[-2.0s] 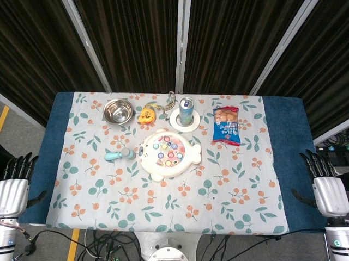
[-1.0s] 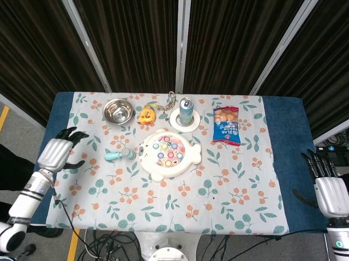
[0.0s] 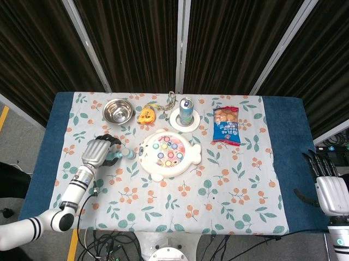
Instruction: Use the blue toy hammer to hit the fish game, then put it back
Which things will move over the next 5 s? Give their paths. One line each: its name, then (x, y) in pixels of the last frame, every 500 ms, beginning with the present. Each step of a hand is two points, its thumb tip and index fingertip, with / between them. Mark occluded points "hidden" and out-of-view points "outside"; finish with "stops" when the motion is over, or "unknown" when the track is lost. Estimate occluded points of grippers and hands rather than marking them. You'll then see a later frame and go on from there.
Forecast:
blue toy hammer: (121, 155) (121, 155) (121, 155) (121, 154) (121, 153) (122, 153) (123, 152) (134, 142) (145, 145) (151, 148) (154, 148)
left hand: (117, 158)/(121, 144) (120, 159)/(123, 146) (122, 159)/(124, 147) (122, 158)/(124, 146) (122, 158)/(124, 146) (123, 157)/(123, 145) (124, 156)/(125, 144) (134, 147)/(136, 135) (143, 150)/(148, 137) (148, 153)/(156, 140) (150, 153)/(160, 140)

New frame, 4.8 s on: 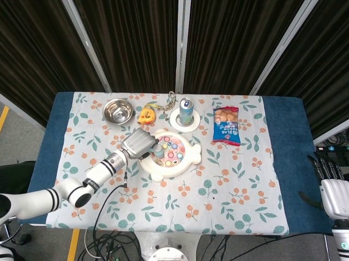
blue toy hammer: (153, 149) (156, 146) (160, 148) (163, 149) (157, 148) (132, 144) (121, 148) (119, 151) stops
left hand: (149, 154)/(158, 141) (152, 151)/(162, 139) (158, 153)/(167, 140) (161, 154)/(170, 141) (154, 152)/(163, 140) (130, 151)/(136, 137) (119, 154)/(125, 141) (119, 156)/(124, 144) (119, 158)/(125, 145) stops

